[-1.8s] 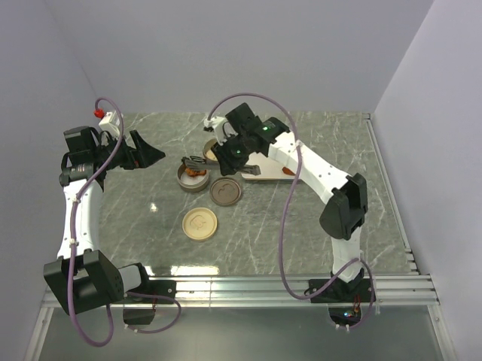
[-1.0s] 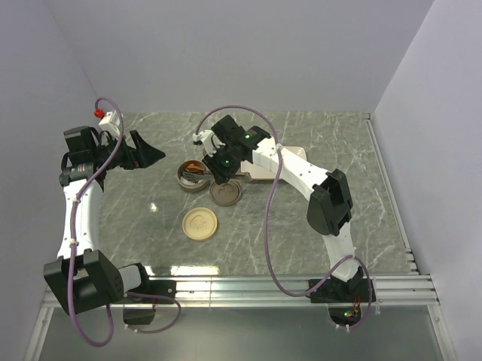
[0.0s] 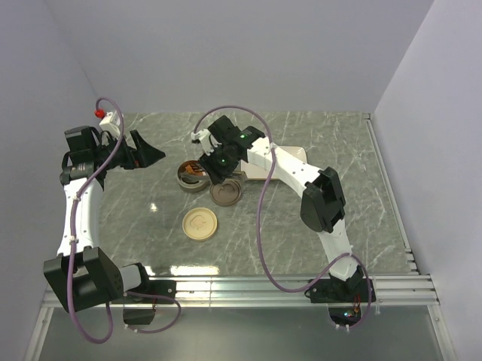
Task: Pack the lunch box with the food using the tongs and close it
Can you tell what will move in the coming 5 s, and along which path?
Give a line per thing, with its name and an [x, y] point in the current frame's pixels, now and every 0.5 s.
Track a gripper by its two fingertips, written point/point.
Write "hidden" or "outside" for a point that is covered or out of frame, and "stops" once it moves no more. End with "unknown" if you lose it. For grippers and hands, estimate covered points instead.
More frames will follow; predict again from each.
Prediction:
metal tongs: [212, 176] [220, 154] [293, 154] [308, 169] [312, 165] [313, 164] [313, 165] [313, 168] [310, 166] [304, 158] [263, 156]
reddish-brown meat piece: hidden [291, 171] [291, 171] [291, 170] [291, 169] [291, 169] [292, 169] [294, 167] [292, 164] [284, 156] [237, 151]
robot's right gripper: [214, 183]/[221, 174] [223, 163]/[231, 154] [295, 163]/[302, 157] [312, 178]/[318, 172] [316, 174]/[323, 167] [316, 172]/[324, 164] [315, 174]/[322, 166] [316, 177]/[322, 170] [316, 178]/[321, 172] [311, 167]/[316, 162] [266, 164]/[270, 158]

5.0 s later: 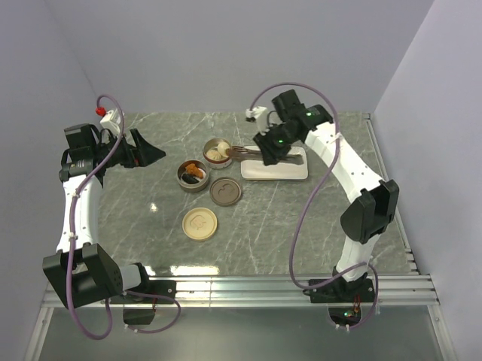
metal tongs: [263, 156] [225, 160] [217, 172] [217, 174] [217, 175] [216, 173] [229, 154] [282, 144] [285, 158] [287, 164] [286, 164]
reddish-brown meat piece: [236, 151] [201, 150] [194, 165] [195, 168] [195, 171] stops
robot's right gripper: [266, 164]/[270, 158] [227, 168]/[232, 163] [220, 179]/[225, 174] [221, 182]/[226, 177] [221, 184]/[226, 177] [219, 181]/[224, 172] [231, 154]/[238, 147] [285, 160]/[292, 154] [294, 170]/[296, 162] [292, 172]/[292, 163] [294, 176]/[294, 161]

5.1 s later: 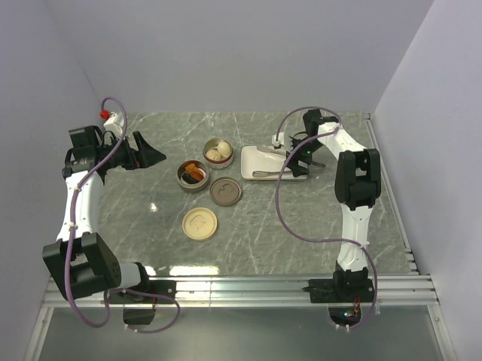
brown round lid: [226, 191] [226, 191] [226, 191] hidden hidden [222, 188] [225, 173] [230, 145] [222, 133] [205, 132] [194, 128]
robot's left gripper: [149, 157]/[165, 156] [148, 156]/[165, 155] [144, 152]/[163, 157] [148, 158]/[165, 161] [148, 159]/[165, 161] [148, 159]/[165, 161] [148, 157]/[165, 160] [156, 155]/[169, 162] [183, 158]/[187, 163] [182, 142]/[179, 137] [189, 137]/[185, 134]
robot's right gripper: [294, 176]/[294, 159] [296, 166]/[297, 145] [280, 148]/[286, 120] [230, 213]/[227, 190] [224, 216]/[221, 202] [224, 206]/[223, 200] [228, 206]/[228, 206] [232, 148]/[232, 148] [226, 139]/[226, 139] [207, 138]/[207, 138] [196, 137]/[196, 137]

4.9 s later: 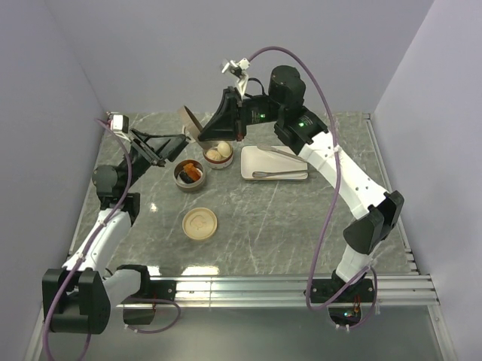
brown round lid: [195, 128] [190, 128] [193, 123] [190, 120] [180, 125] [183, 150] [187, 164] [189, 171] [189, 173] [187, 175] [180, 180]
brown round lunch container: [190, 176] [190, 176] [190, 176] [190, 176] [190, 176] [190, 176] [190, 176] [190, 176] [190, 176] [187, 178] [181, 184]
robot's left gripper: [189, 138]/[184, 135] [191, 133]/[188, 132] [187, 127]/[187, 127] [185, 116]/[185, 116] [175, 129]/[175, 129] [182, 148]/[183, 148] [188, 161]/[188, 161] [189, 167]/[190, 167] [190, 169]/[190, 169] [188, 172]/[189, 172] [182, 177]/[182, 177]
robot's right gripper: [197, 137]/[197, 137] [192, 137]/[192, 137] [193, 137]/[193, 137] [211, 133]/[213, 121] [253, 140]/[263, 130] [263, 155]/[276, 144] stops

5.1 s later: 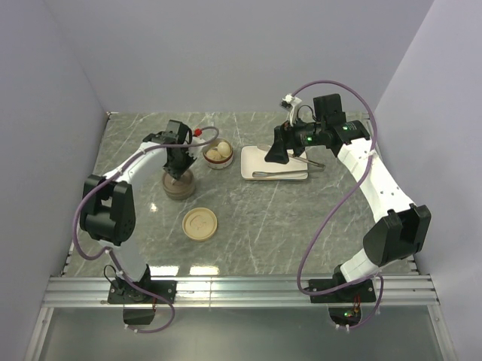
brown round lid: [178, 181] [165, 184] [153, 186] stops
brown round lunch container: [179, 185] [166, 186] [154, 189] stops
cream round lid: [200, 223] [200, 223] [200, 223] [200, 223] [200, 223] [200, 223] [200, 223] [202, 225] [211, 171] [219, 136] [224, 130]
robot's left gripper: [178, 178]/[178, 178] [156, 182]/[156, 183] [151, 187]/[155, 191] [158, 165]/[168, 174] [169, 161]/[178, 167] [155, 154]/[165, 156] [157, 160]/[166, 161] [157, 159]/[166, 160] [161, 143]/[171, 147] [185, 128]/[193, 139] [194, 124]/[205, 130]
robot's right gripper: [265, 158]/[277, 148] [265, 159]/[277, 149] [265, 160]/[276, 149] [265, 160]/[276, 150] [238, 204]/[244, 186] [210, 240]/[205, 222] [212, 241]/[206, 230] [210, 240]/[210, 240] [209, 176]/[209, 176] [225, 140]/[225, 140] [230, 129]/[230, 129]

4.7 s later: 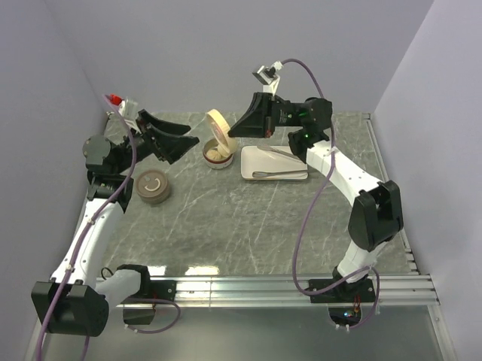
robot's left gripper: [189, 127]/[198, 137] [197, 125]/[209, 129] [209, 131]/[222, 135] [204, 129]/[219, 132] [194, 133]/[206, 136] [208, 133]/[215, 136] [214, 131]/[221, 134] [216, 128]/[220, 129] stops
robot's right gripper: [228, 133]/[228, 133] [229, 128]/[229, 128] [224, 130]/[224, 130] [222, 130]/[222, 130] [227, 128]/[227, 128] [230, 123]/[230, 123] [230, 121]/[230, 121] [227, 123]/[227, 123] [229, 123]/[229, 123] [230, 118]/[230, 118] [230, 121]/[226, 126]

